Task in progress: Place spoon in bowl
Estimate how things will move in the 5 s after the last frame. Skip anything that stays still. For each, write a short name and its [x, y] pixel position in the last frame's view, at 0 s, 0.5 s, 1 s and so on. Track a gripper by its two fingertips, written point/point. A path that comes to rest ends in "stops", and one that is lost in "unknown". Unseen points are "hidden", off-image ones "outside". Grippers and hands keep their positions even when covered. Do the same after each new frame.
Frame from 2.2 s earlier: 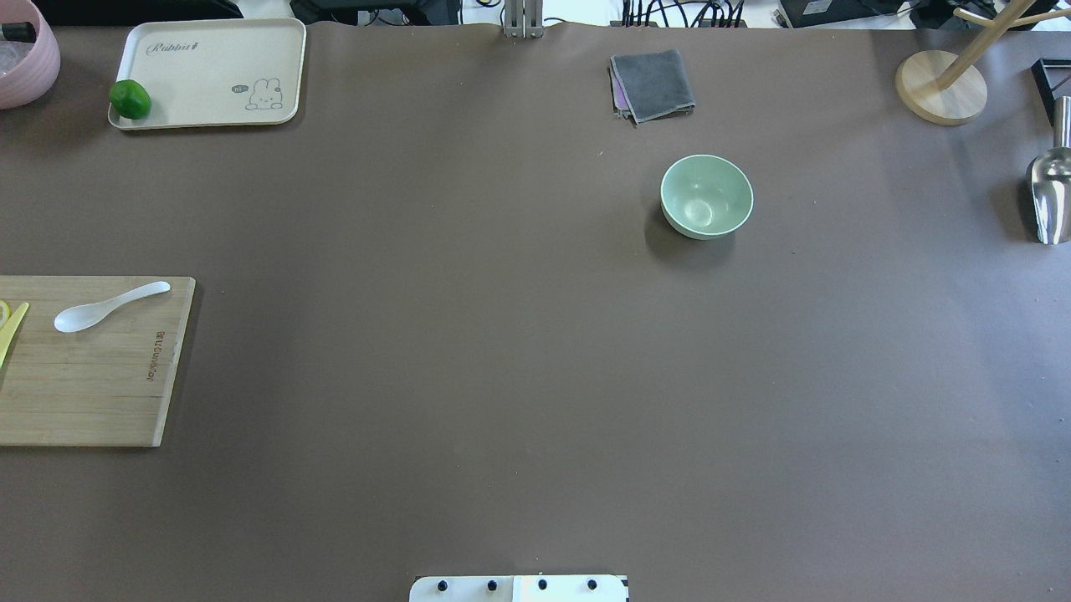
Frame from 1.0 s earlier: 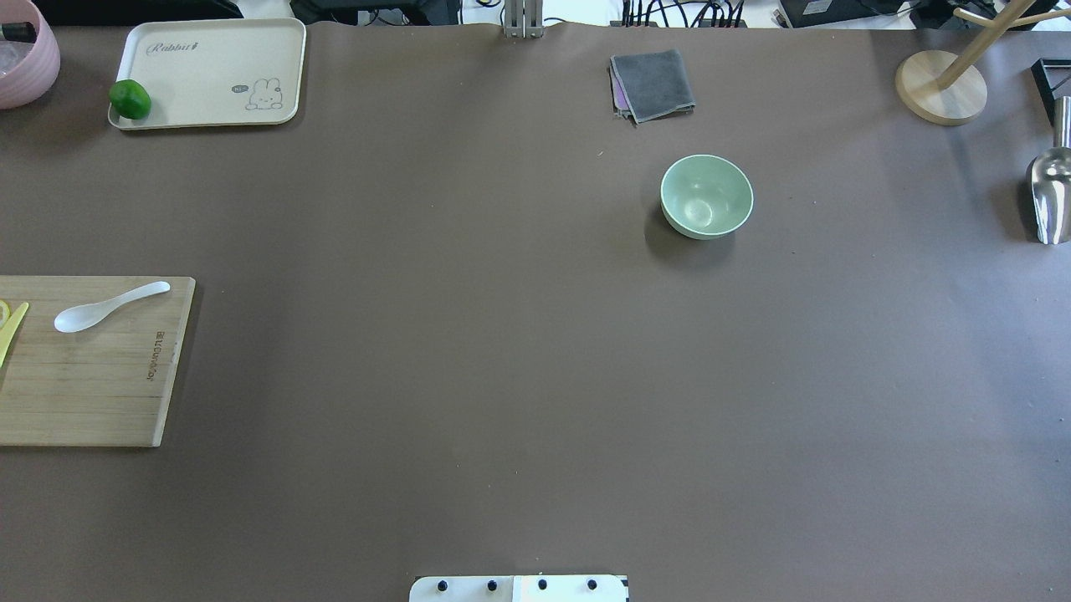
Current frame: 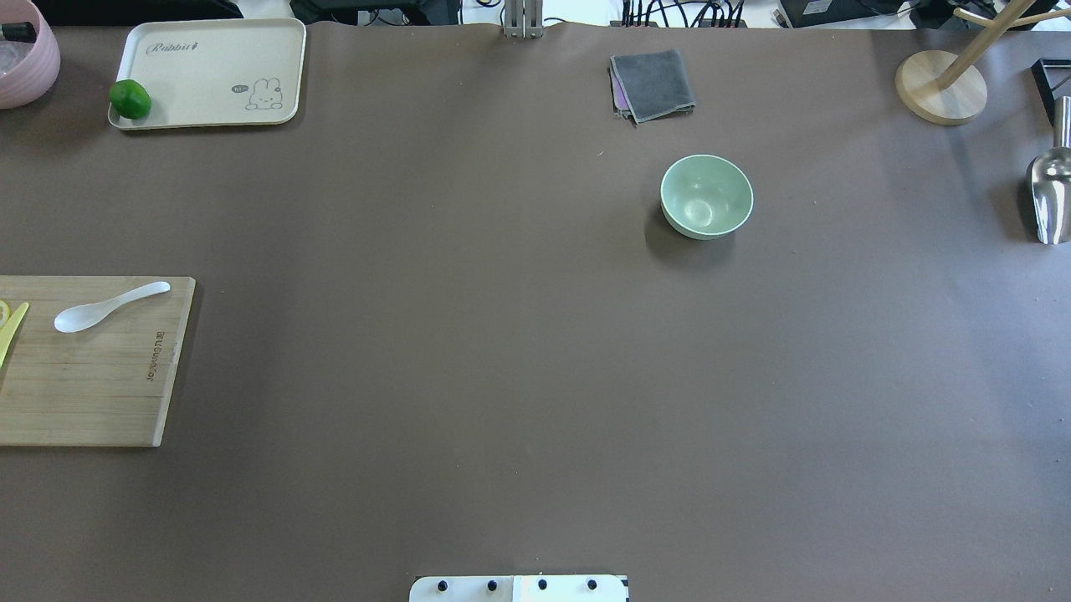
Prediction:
light green bowl: [706, 197] [706, 197] [706, 197] [706, 197] [706, 197] [702, 195] [682, 186] [663, 176] [612, 200] [535, 261] [517, 288]
robot's right gripper: outside outside [1044, 165]/outside [861, 184]/[912, 165] [752, 191]/[806, 180] [732, 207]/[784, 196] [736, 211]/[761, 206] [723, 186]/[727, 186] [641, 202]/[644, 203] [572, 269]/[576, 270] [557, 288]/[560, 289]

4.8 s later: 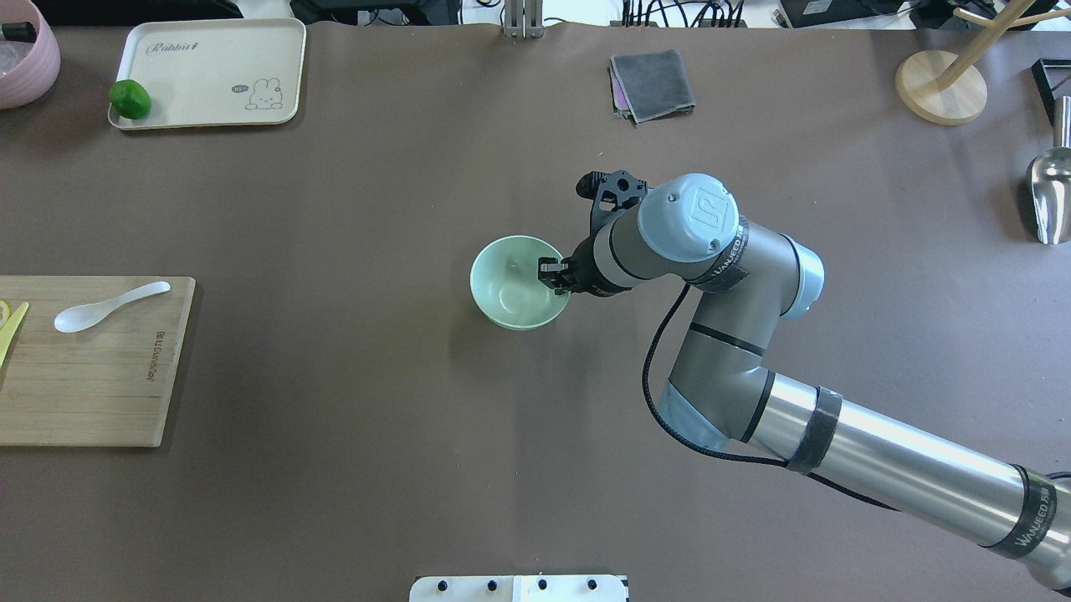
white soup spoon: [105, 308] [105, 308] [105, 308] [105, 308] [105, 308] [105, 308] [105, 308] [105, 308] [106, 308] [113, 311] [143, 309]
robot's left gripper: outside outside outside [28, 175]/[78, 186] [49, 214]/[94, 248] [81, 242]/[119, 282] [107, 267]/[142, 305] [125, 281]/[154, 312] [134, 283]/[158, 309] [147, 294]/[157, 304] [163, 288]/[166, 291]
robot's right gripper: [560, 286]/[564, 286] [551, 287]/[556, 288] [537, 255]/[585, 264] [620, 186]/[676, 198] [726, 151]/[780, 160] [754, 147]/[808, 156] [759, 150]/[814, 159] stops

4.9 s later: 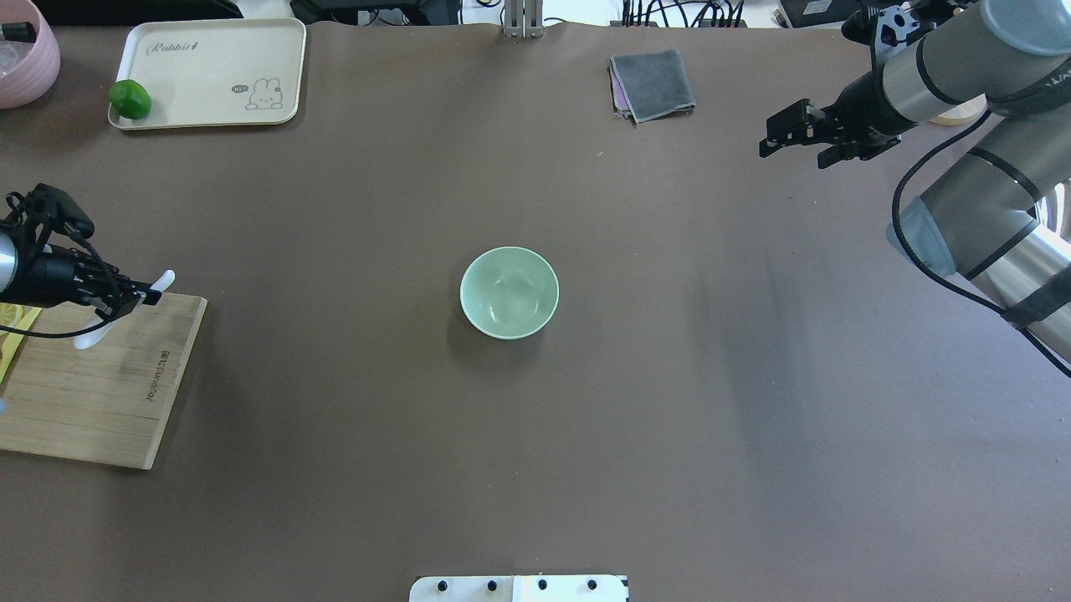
white soup spoon: [120, 313] [266, 286] [411, 260] [495, 250] [510, 260] [512, 275] stops
robot's left gripper: [158, 294]/[161, 297] [259, 212]/[262, 214] [429, 193]/[434, 193] [519, 209]/[524, 208] [529, 224]/[533, 223] [516, 236]/[522, 236] [469, 221]/[517, 217] [320, 150]/[380, 158] [94, 93]/[158, 113] outside/[9, 127] outside
robot's right gripper: [763, 151]/[817, 162] [763, 152]/[817, 162] [764, 153]/[818, 163] [765, 154]/[819, 164] [765, 155]/[819, 165] [766, 156]/[820, 166] [765, 153]/[819, 163] [816, 130]/[871, 139] [929, 128]/[984, 131] [1069, 184]/outside outside

